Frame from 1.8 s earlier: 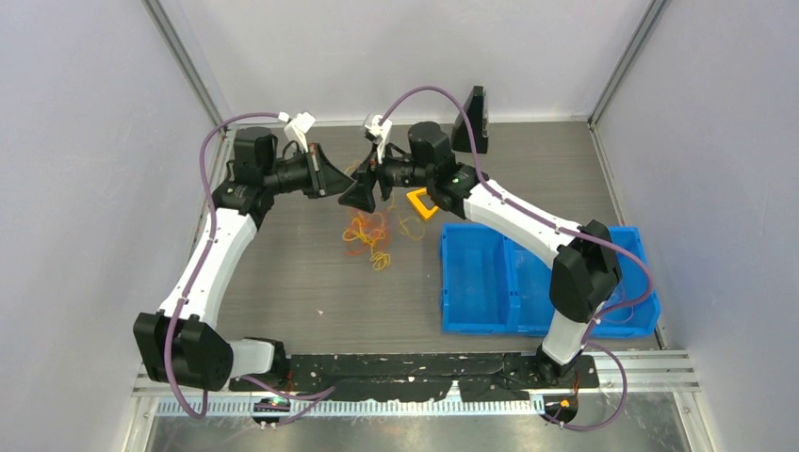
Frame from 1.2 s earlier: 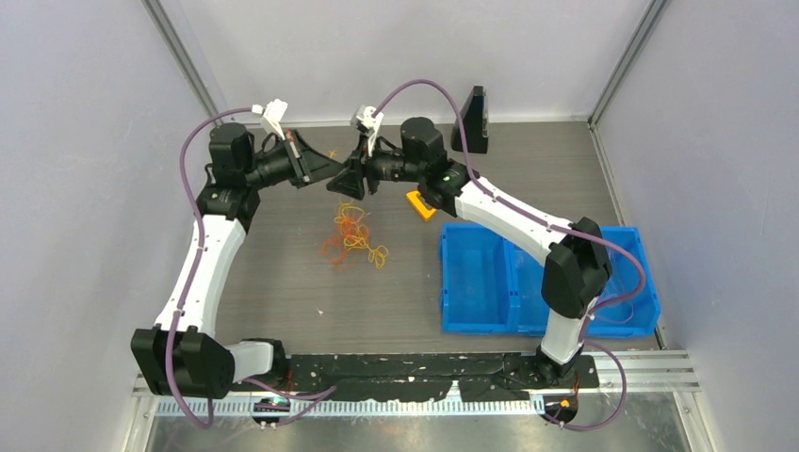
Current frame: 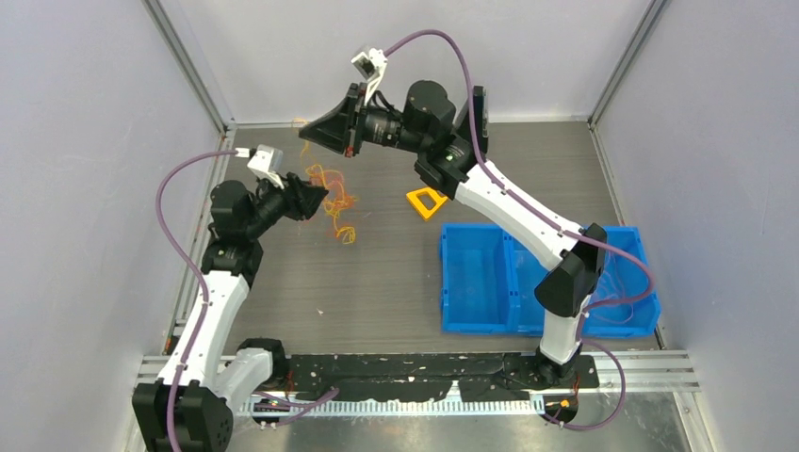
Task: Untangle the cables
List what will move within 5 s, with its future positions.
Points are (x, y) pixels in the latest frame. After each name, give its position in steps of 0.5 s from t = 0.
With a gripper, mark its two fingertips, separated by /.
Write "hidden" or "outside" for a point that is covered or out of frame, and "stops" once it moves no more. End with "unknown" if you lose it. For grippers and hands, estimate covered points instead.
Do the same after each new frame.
yellow cable: (325, 185) (333, 129) (396, 124) (488, 186) (574, 264) (566, 232) (557, 199) (549, 209) (542, 250) (543, 283) (543, 293)
yellow cable: (340, 216) (335, 240) (336, 257) stops
orange cable: (331, 196) (331, 232) (328, 252) stops
orange cable: (336, 199) (338, 234) (340, 256) stops
thin pink cable: (335, 200) (336, 221) (339, 236) stops
robot's left gripper: (312, 183)/(326, 187) (311, 224)/(314, 225) (293, 233)/(301, 233) (297, 226)/(307, 226) (299, 220)/(309, 220) (299, 217)/(309, 217) (299, 218)/(310, 218) (300, 220)/(311, 220) (301, 219)/(311, 219) (300, 221)/(312, 220) (298, 233)/(321, 233)
robot's right gripper: (300, 132)/(301, 131) (335, 26)/(335, 26) (413, 50)/(413, 50) (566, 112)/(567, 111) (580, 192)/(581, 192) (599, 128)/(600, 128) (584, 148)/(585, 148) (597, 132)/(598, 131) (560, 188)/(561, 188) (536, 240)/(538, 239) (513, 234)/(541, 212)

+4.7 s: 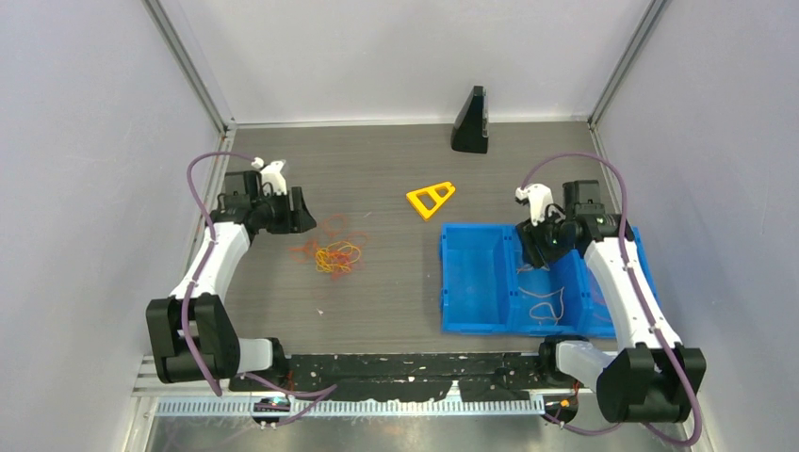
orange cable: (326, 252) (326, 252) (326, 252) (326, 253) (325, 256) (322, 264) (309, 287) (293, 292) (293, 293) (292, 284) (289, 242)
orange cable: (340, 257) (340, 257) (340, 257) (340, 258) (340, 260) (340, 258) (340, 256) (346, 257) (352, 256) (353, 255) (356, 251)
robot's left gripper: (297, 223)/(315, 223) (303, 242)/(324, 239) (314, 239)/(320, 238) (316, 240)/(317, 239) (312, 231)/(312, 231) (280, 178)/(281, 178) (234, 105)/(235, 105) (271, 189)/(291, 192) (295, 239)/(308, 259) (313, 245)/(314, 249) (286, 207)/(286, 208)
robot's right gripper: (525, 259)/(540, 249) (489, 223)/(514, 199) (391, 221)/(405, 204) (336, 243)/(349, 229) (337, 258)/(345, 248) (347, 254)/(348, 252) (347, 254)/(348, 253) (351, 255)/(352, 254) (355, 255)/(355, 254) (355, 253)/(356, 253) (357, 254)/(362, 248)

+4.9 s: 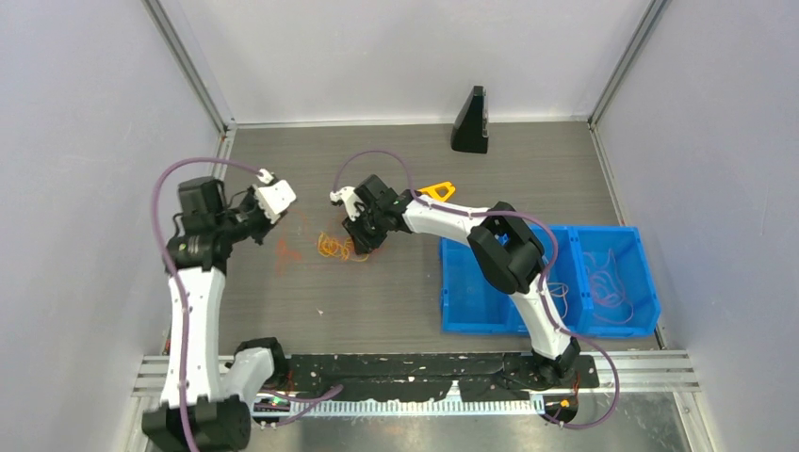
orange cable: (288, 245) (292, 229) (287, 205) (274, 193) (261, 182) (255, 170) (312, 205) (365, 230) (372, 243) (457, 236) (488, 265)
robot's left gripper: (288, 210)/(288, 211) (275, 184)/(276, 185) (265, 161)/(266, 162) (263, 156)/(264, 156) (233, 136)/(235, 137) (233, 119)/(234, 119) (309, 167)/(309, 167) (366, 192)/(367, 193) (382, 201)/(382, 202) (369, 186)/(384, 226) (363, 181)/(383, 217)
robot's right gripper: (357, 253)/(361, 248) (353, 260)/(365, 245) (357, 231)/(368, 214) (325, 233)/(333, 203) (322, 228)/(322, 227) (330, 246)/(343, 222) (372, 204)/(380, 165) (369, 204)/(375, 175) (387, 204)/(388, 203) (471, 204)/(472, 203) (506, 231)/(507, 231)

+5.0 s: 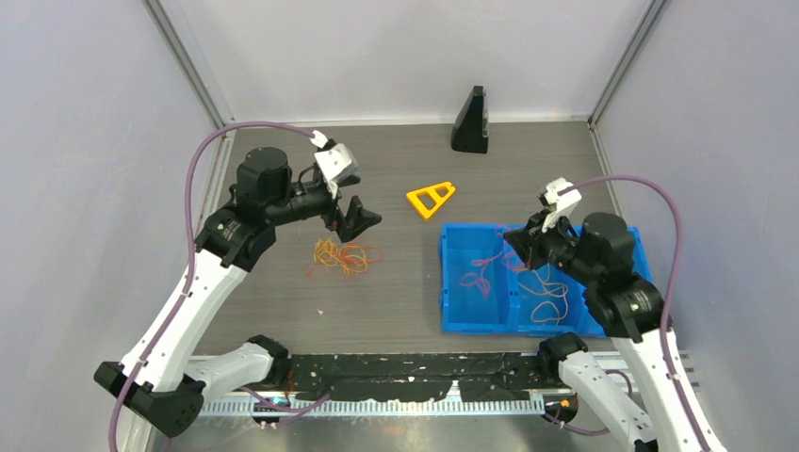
orange cable: (489, 268) (477, 261) (470, 259) stops
orange cable: (352, 257) (352, 257) (352, 257) (352, 257) (352, 257) (350, 258) (345, 242) (312, 189) (294, 172) (299, 177) (301, 179)
thin pink cable: (352, 242) (352, 242) (352, 242) (352, 242) (352, 242) (350, 247) (347, 250) (342, 256) stops
robot's left gripper: (362, 181)/(382, 216) (327, 188)/(351, 205) (314, 211)/(336, 218) (321, 239)/(336, 250) (323, 240)/(329, 253) (323, 259)/(323, 260) (310, 212)/(310, 212) (243, 108)/(244, 109) (199, 49)/(201, 50) (234, 76)/(235, 76) (234, 76)/(235, 76)
robot's right gripper: (505, 234)/(505, 233) (472, 231)/(472, 230) (464, 249)/(483, 241) (452, 240)/(474, 221) (392, 239)/(410, 224) (353, 259)/(372, 246) (363, 251)/(368, 248) (364, 252)/(368, 249) (356, 261)/(371, 247) (359, 228)/(371, 202) (309, 235)/(315, 209)

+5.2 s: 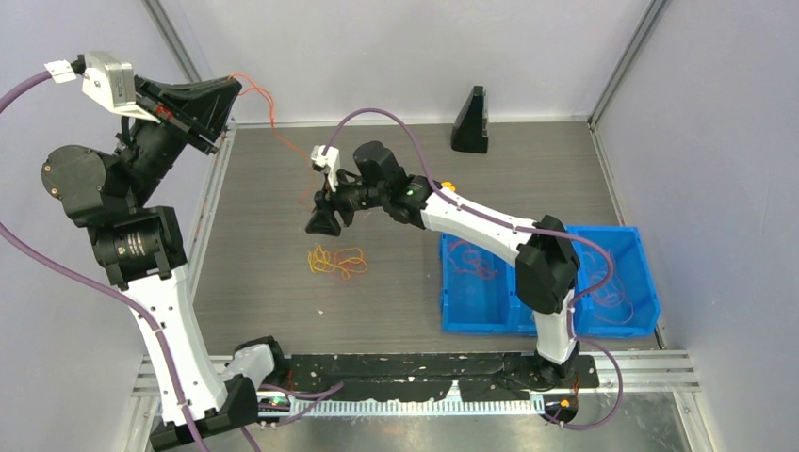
orange cable: (301, 179) (310, 162) (322, 165) (333, 160) (360, 160) (440, 176) (473, 226) (466, 270) (469, 264) (472, 247) (472, 273)
thin pink cable: (342, 257) (341, 252) (340, 240) (340, 236) (339, 233) (338, 238) stops
robot's left gripper: (234, 77)/(236, 77) (252, 138)/(253, 139) (284, 221)/(298, 229) (314, 199)/(335, 227) (334, 229)/(340, 234) (322, 229)/(341, 243) (321, 224)/(342, 239) (319, 224)/(340, 240) (318, 223)/(340, 238) (318, 224)/(339, 240) (315, 230)/(337, 245)
robot's right gripper: (307, 229)/(314, 211) (311, 176)/(312, 176) (304, 107)/(304, 106) (301, 121)/(301, 120) (311, 102)/(311, 101) (400, 81)/(400, 81) (455, 191)/(456, 190) (463, 232)/(463, 231) (460, 187)/(461, 187) (458, 212)/(459, 212) (469, 244)/(482, 235)

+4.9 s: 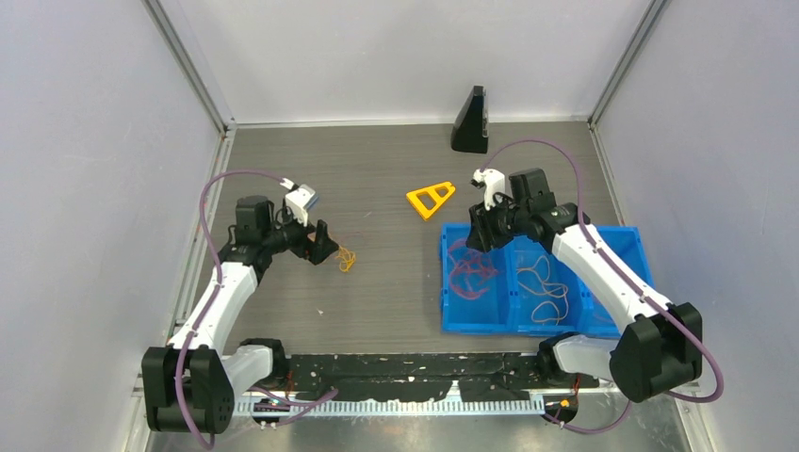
orange cable: (471, 271) (476, 283) stops
thin pink cable: (337, 241) (335, 241) (333, 241) (332, 240) (331, 239) (310, 217) (269, 177) (268, 170) (269, 164) (278, 156) (286, 148)
robot's left gripper: (316, 229)/(338, 245) (307, 228)/(329, 241) (295, 238)/(315, 237) (310, 228)/(320, 225) (319, 226)/(323, 225) (277, 172)/(278, 172) (211, 102)/(212, 102) (206, 85)/(207, 85) (232, 92)/(232, 92) stops
robot's right gripper: (467, 244)/(479, 237) (459, 233)/(479, 216) (391, 231)/(404, 215) (338, 254)/(352, 241) (345, 251)/(351, 245) (363, 257)/(363, 256) (370, 259)/(371, 258) (369, 262)/(372, 259) (358, 238)/(375, 217) (297, 205)/(310, 178) (306, 203)/(306, 203)

